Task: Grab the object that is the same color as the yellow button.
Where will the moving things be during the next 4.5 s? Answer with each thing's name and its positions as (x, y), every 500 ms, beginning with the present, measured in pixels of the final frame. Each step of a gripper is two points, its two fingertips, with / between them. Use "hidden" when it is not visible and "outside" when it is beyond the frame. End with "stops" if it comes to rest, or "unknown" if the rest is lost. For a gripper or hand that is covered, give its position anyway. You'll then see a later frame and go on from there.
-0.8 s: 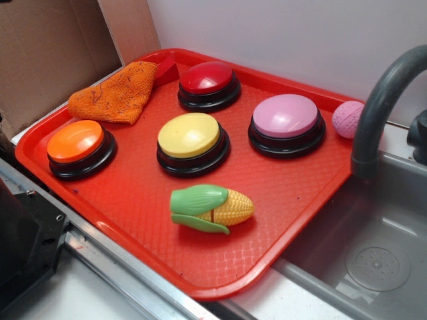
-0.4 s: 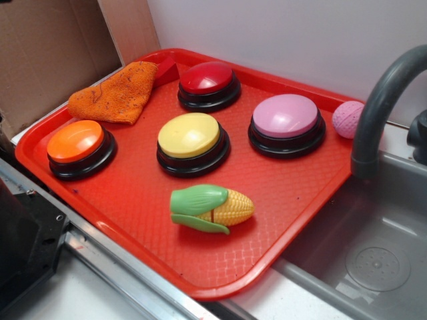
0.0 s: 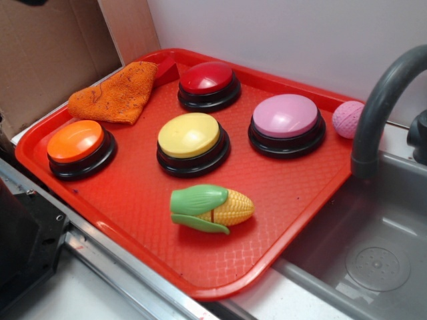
toy corn cob: (211, 209) (211, 209) (211, 209) (211, 209) (211, 209) (211, 209) (219, 218) (209, 197) (127, 145) (46, 94)
robot's right gripper: outside/(51, 3) (130, 19)/(157, 51) (179, 114)/(198, 155) (184, 165)/(197, 211) (185, 181)/(195, 228) (199, 196)/(197, 244) (206, 206)/(204, 252) (213, 205)/(213, 243) (123, 143)/(128, 179) (14, 95)/(28, 131)

